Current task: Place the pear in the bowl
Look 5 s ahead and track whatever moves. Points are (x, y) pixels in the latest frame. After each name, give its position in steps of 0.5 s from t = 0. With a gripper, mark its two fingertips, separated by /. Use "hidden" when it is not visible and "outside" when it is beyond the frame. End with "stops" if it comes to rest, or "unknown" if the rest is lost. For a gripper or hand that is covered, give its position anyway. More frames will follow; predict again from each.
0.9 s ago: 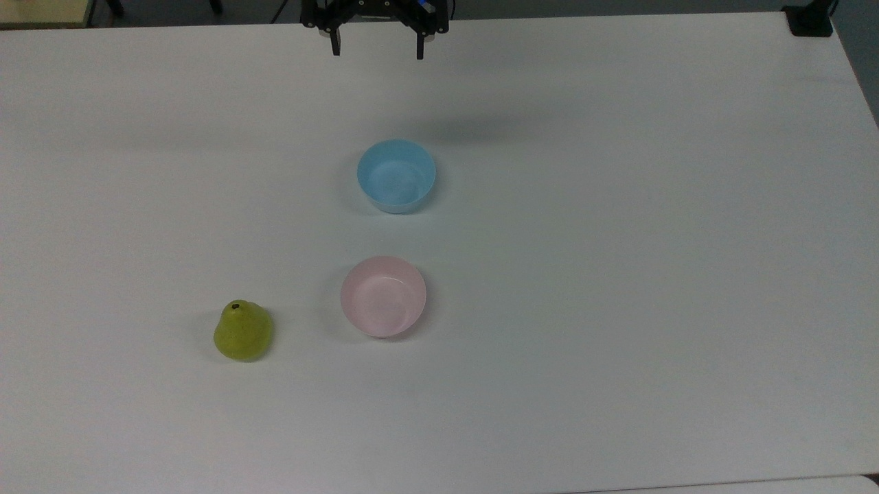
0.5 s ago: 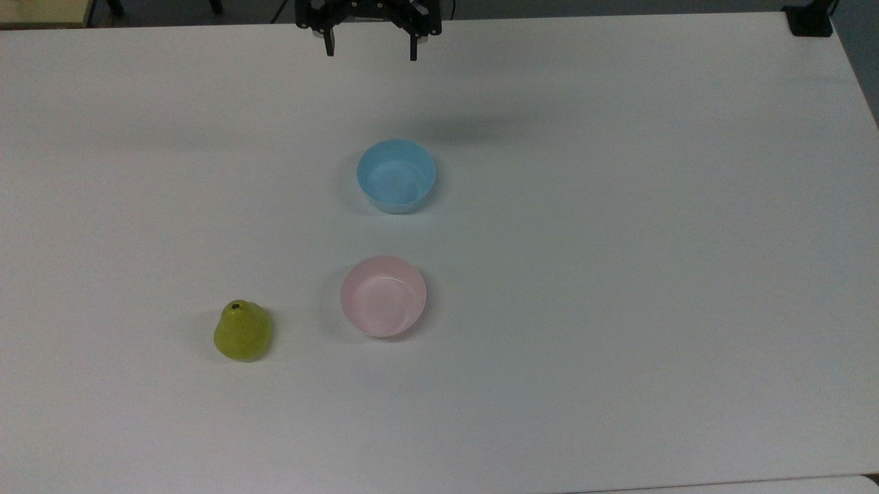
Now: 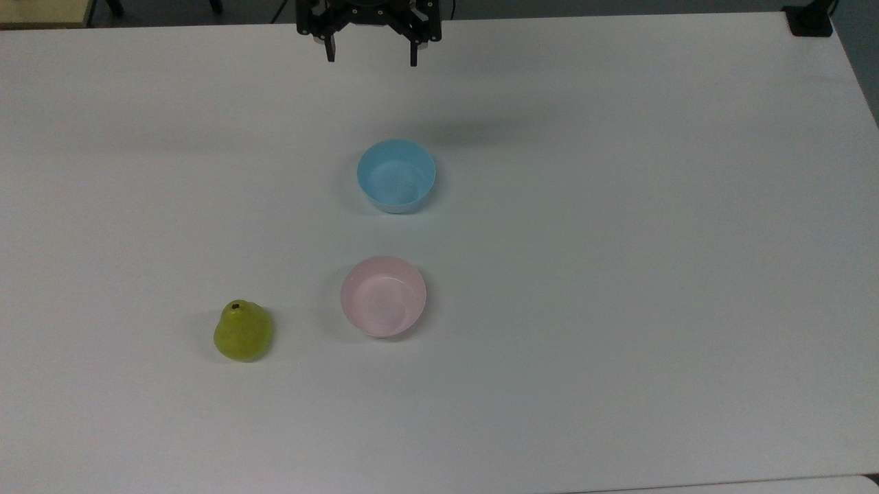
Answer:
green pear: (243, 331) (243, 331) (243, 331) (243, 331) (243, 331) (243, 331) (236, 332) (222, 323) (268, 296) (341, 287) (374, 292)
gripper: (335, 57)/(409, 61) (307, 116)/(380, 122) (228, 193)/(297, 207) (196, 261)/(262, 277) (198, 297)/(262, 313) (210, 320)/(269, 333) (217, 328)/(263, 338) (196, 321)/(245, 333) (224, 289)/(276, 299) (318, 286)/(369, 294) (354, 287)/(401, 295)

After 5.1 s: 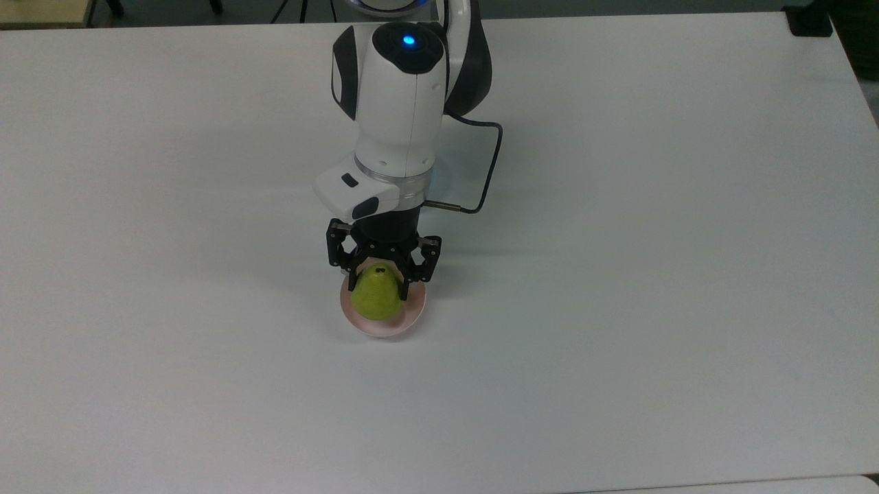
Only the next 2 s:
gripper: (355, 288)/(402, 297) (351, 286)/(414, 296) (337, 252)/(404, 266) (332, 181)/(403, 200) (332, 100)/(406, 112)

